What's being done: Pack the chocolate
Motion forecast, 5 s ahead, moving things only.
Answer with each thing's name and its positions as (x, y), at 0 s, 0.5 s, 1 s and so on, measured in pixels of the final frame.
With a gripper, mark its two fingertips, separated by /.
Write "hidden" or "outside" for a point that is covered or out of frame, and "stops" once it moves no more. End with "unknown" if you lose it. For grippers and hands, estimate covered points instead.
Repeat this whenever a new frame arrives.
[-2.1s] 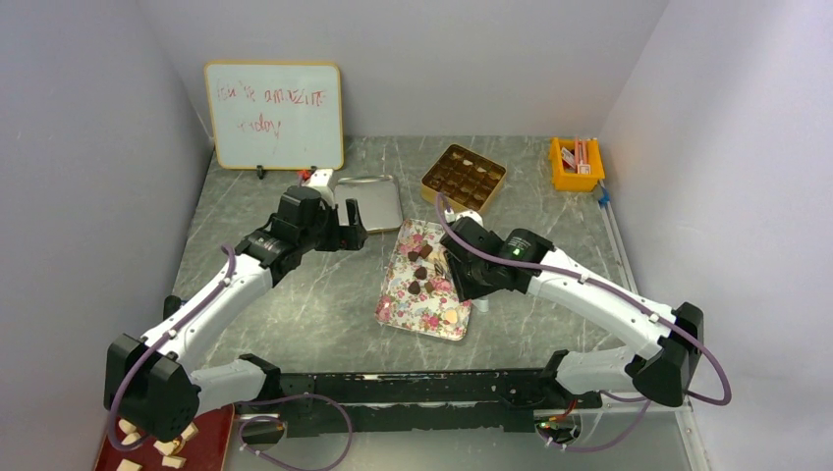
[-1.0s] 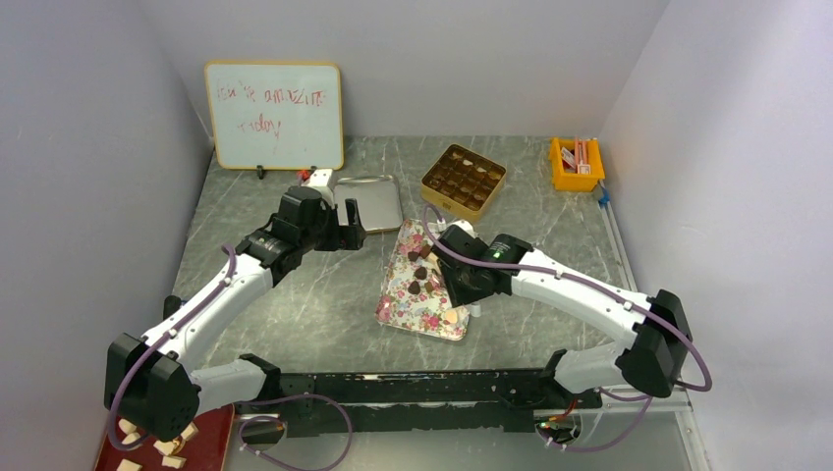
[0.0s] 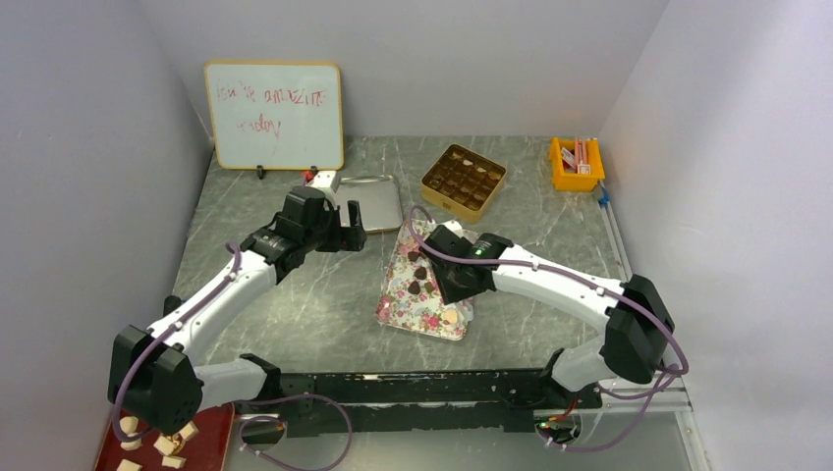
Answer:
metal tongs with white end: (450, 288) (449, 273) (445, 239) (460, 180) (460, 164) (463, 161) (462, 161) (463, 159) (459, 180) (448, 237) (442, 283)
robot's right gripper: (450, 296)/(464, 292) (449, 285)/(461, 281) (440, 248)/(453, 244) (458, 177)/(471, 175) (458, 166)/(469, 165) (460, 162)/(471, 161) (459, 163)/(471, 162) (459, 163)/(472, 162) (455, 179)/(467, 176) (445, 263)/(456, 259) (443, 293)/(457, 286)

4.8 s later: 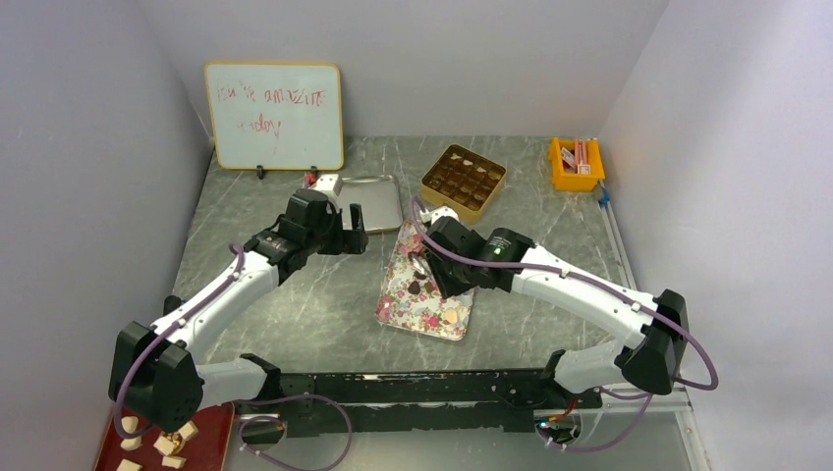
metal tongs with white end: (440, 278) (440, 285) (435, 286) (433, 286) (433, 282) (429, 263) (428, 264) (428, 275) stops
robot's right gripper: (443, 287)/(456, 281) (443, 298)/(458, 291) (438, 299)/(452, 291) (438, 298)/(451, 291) (436, 294)/(449, 288) (427, 269)/(439, 264) (427, 271)/(438, 266) (431, 285)/(441, 280) stops

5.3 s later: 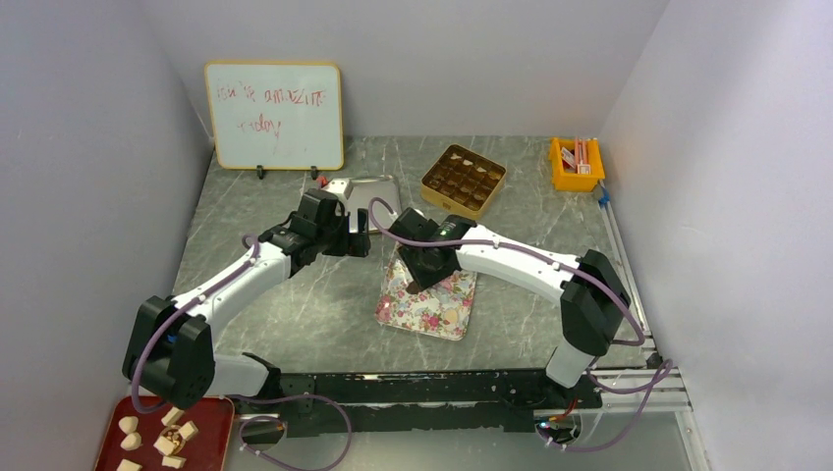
metal tongs with white end: (428, 277) (430, 261) (462, 226) (489, 203) (493, 200) (494, 200) (494, 194) (492, 190) (486, 196) (469, 241) (471, 259)
robot's right gripper: (424, 285)/(434, 279) (424, 271)/(434, 265) (452, 229)/(464, 226) (489, 205)/(500, 204) (490, 205)/(500, 204) (491, 206)/(502, 205) (491, 201)/(502, 200) (490, 192)/(500, 192) (479, 195)/(490, 193) (468, 252)/(479, 249) (466, 264)/(479, 260)

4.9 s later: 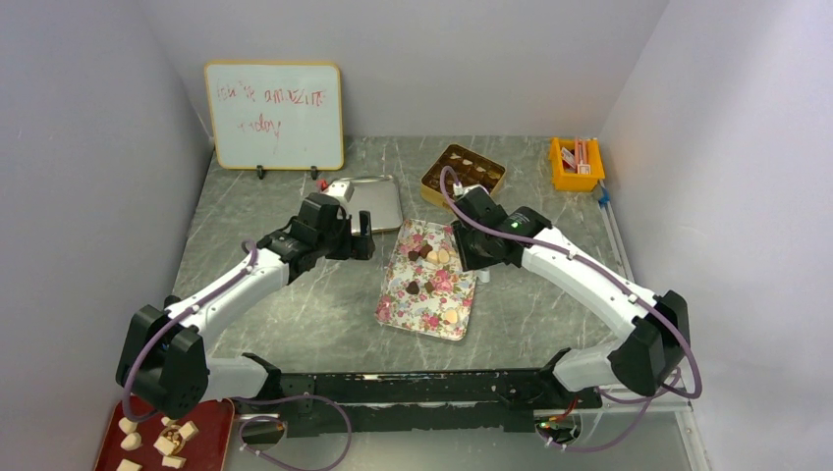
metal tongs with white end: (471, 259) (470, 261) (468, 264) (465, 267) (465, 270) (466, 269) (465, 261) (461, 225) (474, 199) (478, 190) (478, 188)
robot's right gripper: (466, 263)/(479, 260) (467, 266)/(481, 263) (466, 268)/(481, 265) (460, 271)/(475, 268) (459, 274)/(473, 271) (464, 279)/(477, 276) (466, 271)/(478, 268) (456, 228)/(469, 226) (474, 195)/(486, 194) stops

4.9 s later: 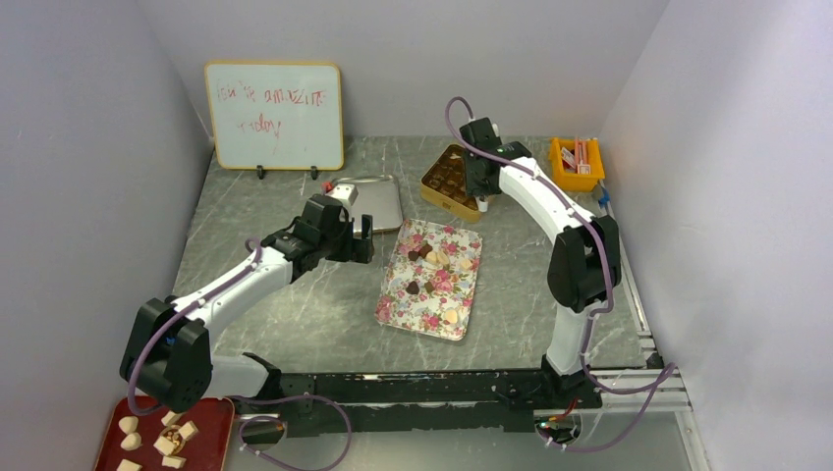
metal tongs with white end: (478, 189) (480, 184) (483, 183) (482, 183) (482, 181) (480, 184) (459, 234) (467, 267) (459, 288) (456, 297) (452, 299)
robot's right gripper: (476, 193)/(487, 192) (479, 189)/(491, 188) (481, 189)/(492, 188) (479, 190)/(491, 190) (479, 189)/(491, 189) (475, 184)/(486, 183) (455, 241)/(467, 237) (466, 272)/(477, 268) (455, 297)/(465, 292) (456, 306)/(467, 300) (453, 307)/(465, 299)

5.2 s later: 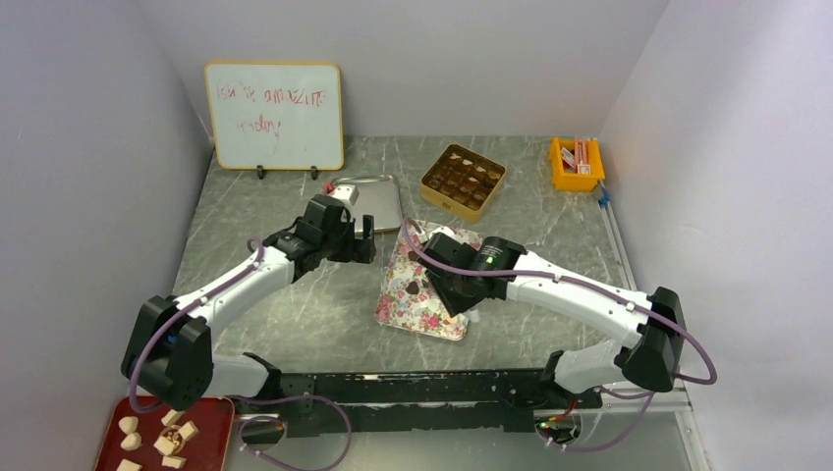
metal tongs with white end: (450, 299) (448, 300) (446, 301) (444, 297) (443, 276) (455, 236) (467, 195) (471, 178) stops
robot's right gripper: (452, 307)/(464, 299) (447, 307)/(459, 299) (446, 304)/(457, 298) (447, 304)/(457, 298) (439, 287)/(449, 281) (455, 217)/(467, 214) (467, 190)/(478, 189) (463, 178)/(474, 177) stops

